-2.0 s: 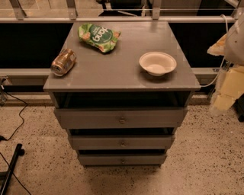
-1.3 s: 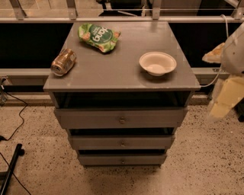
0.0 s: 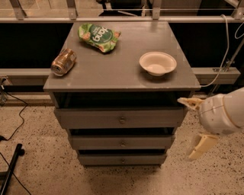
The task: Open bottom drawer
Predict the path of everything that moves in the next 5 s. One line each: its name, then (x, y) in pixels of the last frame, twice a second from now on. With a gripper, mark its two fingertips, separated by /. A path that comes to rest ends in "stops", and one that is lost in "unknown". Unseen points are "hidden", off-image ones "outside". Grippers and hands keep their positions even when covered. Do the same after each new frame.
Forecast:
robot gripper: (178, 100)/(188, 159) (169, 116)/(177, 172) (165, 120)/(174, 176) (163, 128)/(171, 180) (163, 138)/(169, 186) (161, 140)/(166, 186) (158, 141)/(163, 185) (150, 147)/(155, 186) (147, 150)/(152, 188) (144, 154)/(149, 189) (141, 155)/(146, 189)

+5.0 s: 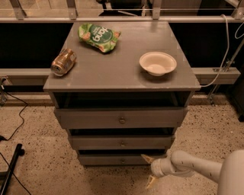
robot gripper: (141, 155)/(146, 189) (140, 153)/(144, 186) (138, 151)/(142, 182) (139, 151)/(140, 180) (140, 152)/(139, 177) (138, 161)/(137, 174) (137, 174)/(137, 176) (136, 166)/(137, 187) (138, 160)/(139, 190) (139, 156)/(140, 188) (140, 153)/(140, 184)

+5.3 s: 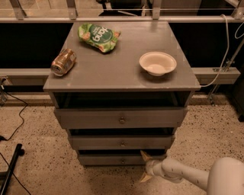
grey wooden drawer with knob: (122, 158) (122, 158) (122, 158) (122, 158) (122, 159) (122, 161) (122, 162) (122, 162) (122, 162) (122, 163) (122, 166)
robot gripper: (141, 151)/(140, 182) (142, 150)/(141, 175) (140, 150)/(139, 165) (140, 151)/(138, 163) (140, 153)/(139, 163) (140, 157)/(139, 171) (140, 150)/(141, 178) (141, 150)/(142, 179) (141, 151)/(143, 181) (139, 158)/(140, 180) (138, 166)/(139, 175)

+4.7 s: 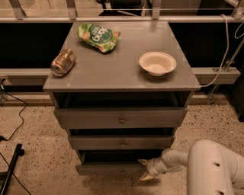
grey wooden drawer with knob: (122, 163) (122, 167) (123, 170) (123, 170) (123, 170) (123, 170) (123, 170) (123, 170) (123, 170) (123, 171) (123, 174)
robot gripper: (138, 160)/(140, 179) (138, 168)/(139, 177) (138, 173)/(140, 183) (137, 166)/(141, 185) (137, 159)/(143, 187) (136, 157)/(143, 186) (136, 164)/(139, 178) (138, 169)/(138, 173) (139, 172)/(140, 174) (140, 175)/(141, 177) (142, 181)/(143, 183)

